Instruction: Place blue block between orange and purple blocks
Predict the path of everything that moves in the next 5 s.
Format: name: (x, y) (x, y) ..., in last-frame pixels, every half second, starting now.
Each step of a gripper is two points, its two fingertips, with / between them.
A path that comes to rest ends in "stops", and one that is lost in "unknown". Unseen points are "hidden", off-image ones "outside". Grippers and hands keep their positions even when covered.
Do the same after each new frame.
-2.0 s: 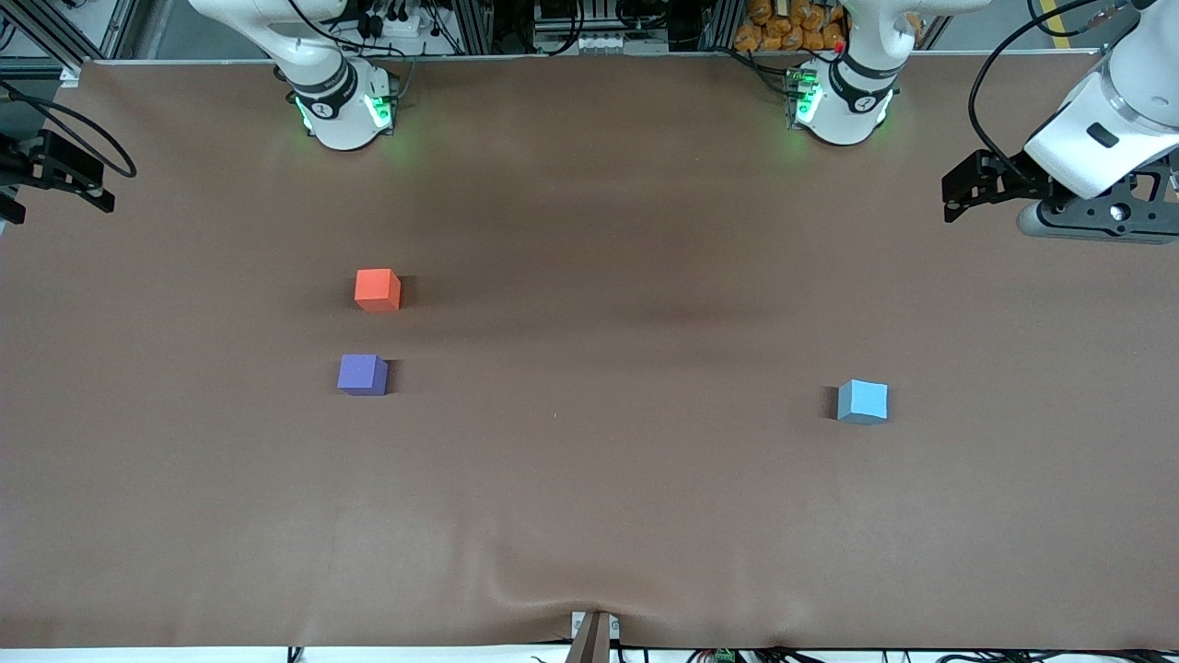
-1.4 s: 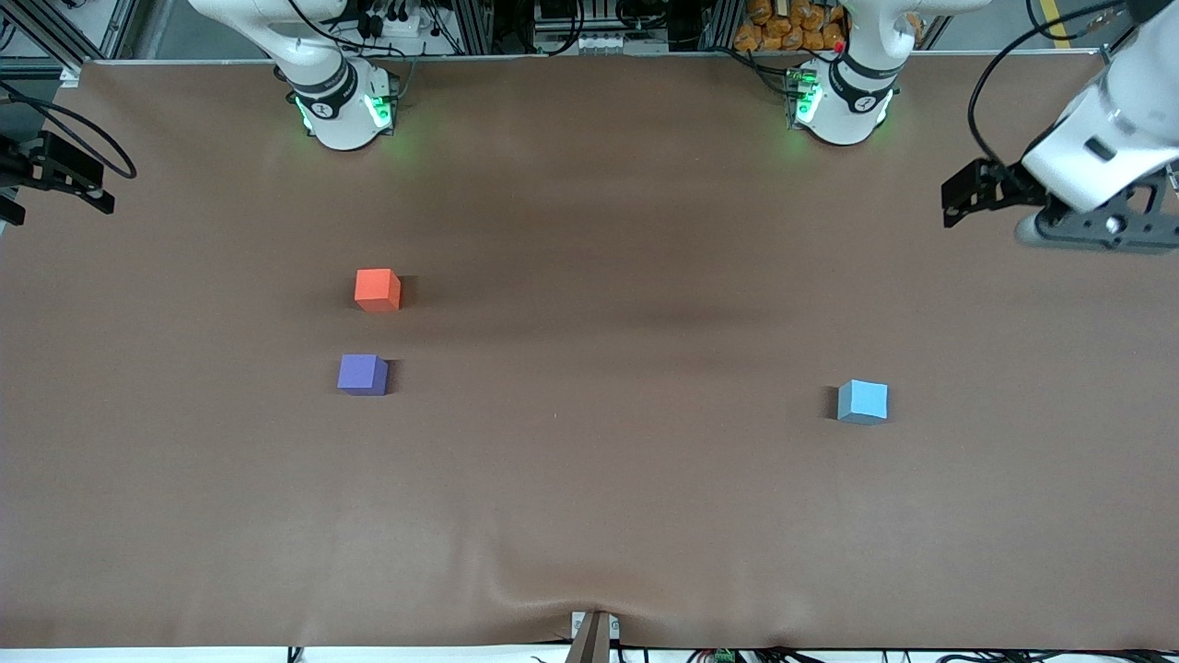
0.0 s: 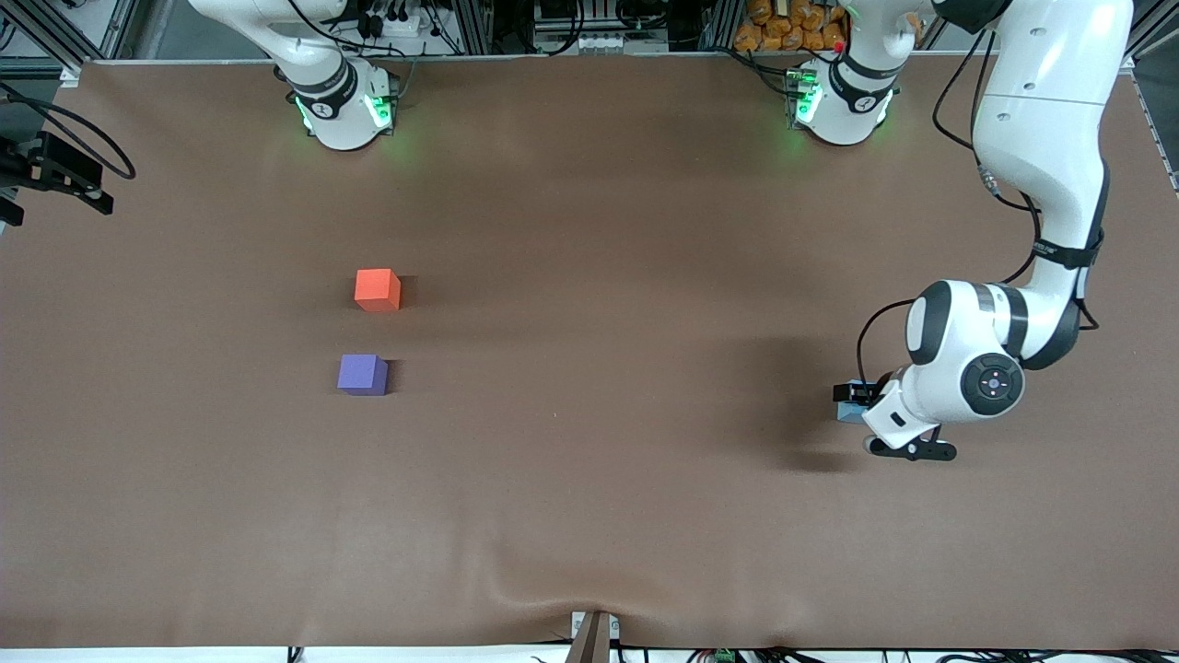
light blue block: (862, 402) (862, 402) (842, 407) hidden hidden hidden (580, 295) stops
robot's left gripper: (843, 396)/(893, 399) (838, 403)/(884, 405) (822, 409)/(852, 412) (668, 353)/(698, 356) (568, 296)/(596, 296) (554, 297)/(599, 301) (656, 331)/(715, 330) (856, 340)/(924, 342) (890, 290)/(960, 293) (981, 253)/(1057, 256) (986, 242)/(1065, 244)
robot's right gripper: (26, 219)/(110, 209) (26, 219)/(110, 209) (26, 219)/(110, 209) (26, 219)/(109, 209) (26, 219)/(109, 209) (26, 220)/(110, 209) (58, 235)/(137, 223) (191, 251)/(257, 232) (343, 253)/(406, 248) (399, 280)/(458, 277) (508, 278)/(562, 278)

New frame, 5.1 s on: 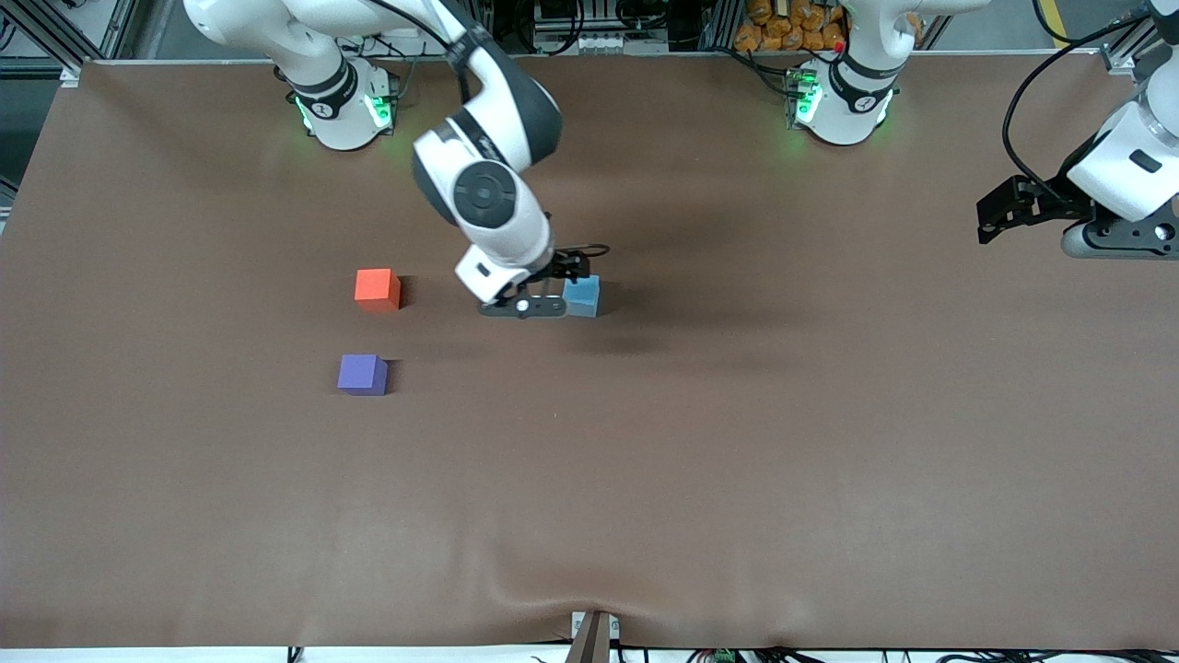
light blue block: (580, 295) (580, 295) (580, 295) (580, 295) (564, 302) (479, 329) (393, 332) (360, 335) stops
robot's left gripper: (984, 237)/(1062, 240) (983, 243)/(1058, 245) (999, 246)/(1073, 247) (964, 256)/(1038, 262) (973, 249)/(1048, 256) (986, 234)/(1063, 238) (982, 236)/(1059, 240) stops
robot's right gripper: (521, 279)/(574, 278) (548, 286)/(596, 289) (551, 292)/(599, 296) (561, 292)/(598, 295) (562, 295)/(590, 298) (452, 316)/(481, 322) (367, 332)/(395, 336) (337, 330)/(364, 332) (333, 329)/(360, 330) (339, 331)/(366, 331) (344, 330)/(369, 329)

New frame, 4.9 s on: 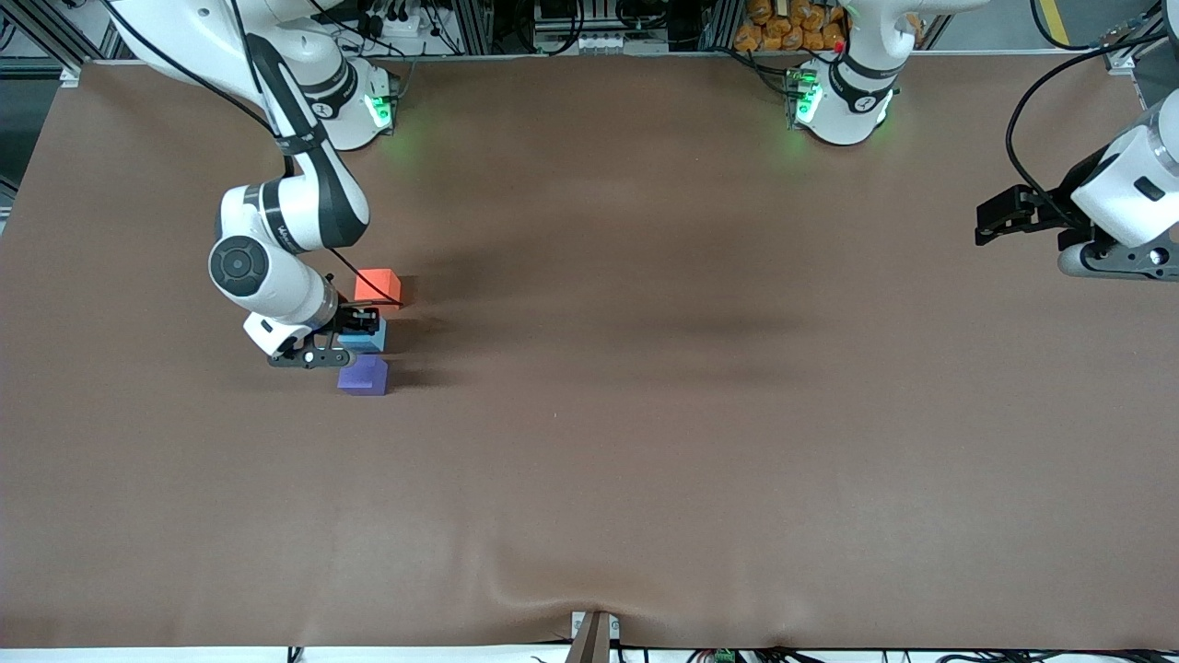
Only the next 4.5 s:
robot's right gripper: (343, 330)/(369, 330) (350, 330)/(375, 330) (354, 332)/(379, 331) (350, 330)/(385, 330) (309, 339)/(362, 339) (160, 357)/(223, 362) (46, 257)/(124, 262) (49, 214)/(126, 219) (20, 198)/(105, 199) (14, 211)/(101, 210)

